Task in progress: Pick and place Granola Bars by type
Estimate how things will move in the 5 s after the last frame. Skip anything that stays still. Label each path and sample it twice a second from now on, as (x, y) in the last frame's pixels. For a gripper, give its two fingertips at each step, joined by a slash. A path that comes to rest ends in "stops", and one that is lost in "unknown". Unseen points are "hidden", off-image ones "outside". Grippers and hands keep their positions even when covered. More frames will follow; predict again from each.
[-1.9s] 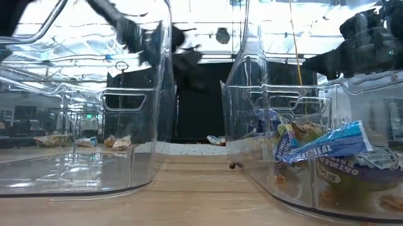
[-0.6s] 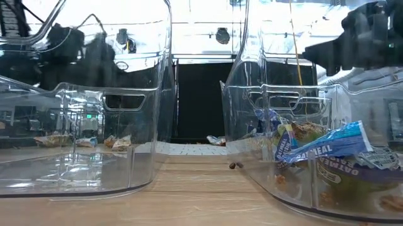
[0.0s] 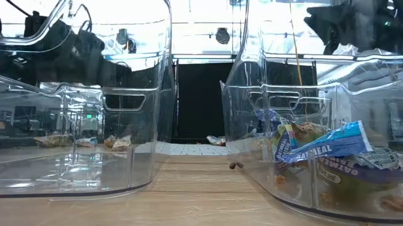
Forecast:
clear plastic bin: (324, 116) (324, 116) (324, 116) (324, 116) (324, 116) (323, 116) (321, 115) (318, 115) stops
robot's left gripper: (133, 72)/(133, 72) (123, 107)/(123, 107) (118, 93)/(118, 93) (112, 96)/(112, 96) stops
robot's right gripper: (308, 13)/(305, 19) (303, 22)/(300, 27) (300, 28)/(298, 33) (271, 43)/(273, 45) (225, 66)/(228, 67) (222, 114)/(224, 114) (230, 122)/(235, 122) (227, 122)/(232, 121) (233, 125)/(236, 124) (232, 125)/(232, 125) (226, 118)/(226, 118)

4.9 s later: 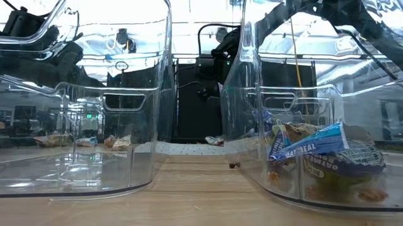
white and red wrapped granola bar: (218, 141) (218, 141) (218, 141) (217, 140) (211, 118) (212, 85) (238, 25) (272, 26) hidden hidden hidden
robot's right gripper: (228, 121)/(228, 121) (221, 108)/(221, 108) (227, 126)/(231, 125) (232, 128)/(234, 128) (227, 123)/(227, 123) (227, 66)/(227, 66) (261, 26)/(261, 26) (290, 32)/(290, 32) outside outside (297, 3)/(297, 3)

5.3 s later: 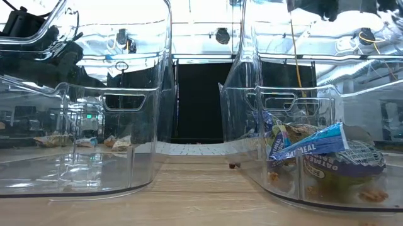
white and red wrapped granola bar: (290, 2) (290, 21) (290, 41) (286, 62) (285, 76) (280, 105) hidden hidden hidden hidden hidden
robot's left gripper: (113, 94)/(113, 92) (113, 94)/(113, 92) (113, 94)/(113, 92) (113, 93)/(113, 92) (113, 94)/(113, 92) (113, 93)/(113, 92) (113, 93)/(113, 92) (113, 93)/(113, 92) (113, 91)/(114, 90) (115, 84)/(116, 82) (92, 101)/(94, 100)
robot's right gripper: (298, 3)/(298, 3) (302, 22)/(302, 22) (301, 44)/(301, 44) (289, 75)/(289, 75) (290, 82)/(290, 82) (289, 78)/(291, 81) (297, 72)/(300, 76) (302, 74)/(305, 78) (303, 78)/(305, 81) stops

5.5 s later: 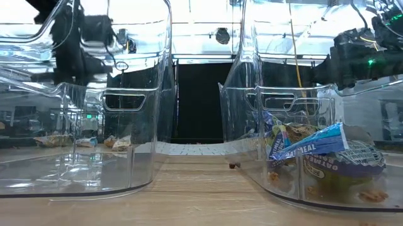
green wrapped granola bar: (54, 141) (54, 141) (54, 141) (54, 141) (54, 141) (54, 141) (53, 141) (52, 141) (55, 140) (69, 121) (107, 85)
robot's left gripper: (81, 108)/(84, 107) (54, 123)/(58, 124) (45, 129)/(50, 130) (30, 136)/(49, 141) (33, 136)/(50, 140) (40, 133)/(57, 136) (52, 134)/(68, 135) (35, 147)/(53, 149) (50, 147)/(53, 147) (76, 124)/(77, 123) (118, 88)/(118, 88)

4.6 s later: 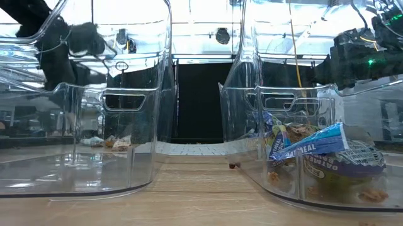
green wrapped granola bar: (72, 117) (112, 80) (120, 45) (114, 40) (105, 66) (99, 91) (88, 132) (85, 143) stops
robot's left gripper: (80, 119)/(81, 119) (121, 83)/(122, 83) (125, 35)/(125, 34) (116, 57)/(116, 55) (96, 80)/(96, 79) (98, 88)/(97, 78) (120, 65)/(118, 55) (134, 46)/(135, 41) (126, 90)/(130, 88) (91, 114)/(99, 112) (93, 135)/(105, 133)

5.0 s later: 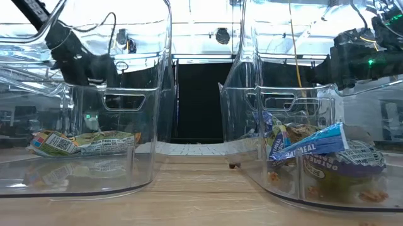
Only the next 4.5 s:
orange and light blue granola bar: hidden hidden hidden (129, 99) (166, 45) (185, 30) (186, 30) (188, 28) (207, 36) (211, 37)
robot's left gripper: (93, 137)/(105, 134) (88, 144)/(102, 142) (94, 142)/(94, 142) (137, 99)/(137, 99) (177, 28)/(177, 28) (191, 28)/(191, 28) (191, 26)/(191, 26) (192, 23)/(192, 23) (215, 27)/(215, 27) (218, 31)/(218, 31)
robot's right gripper: (303, 80)/(305, 83) (303, 80)/(305, 83) (303, 80)/(305, 83) (303, 80)/(305, 83) (302, 79)/(305, 82) (303, 65)/(305, 74) (304, 66)/(307, 74) (306, 34)/(303, 45) (279, 34)/(275, 42) (250, 10)/(246, 19)

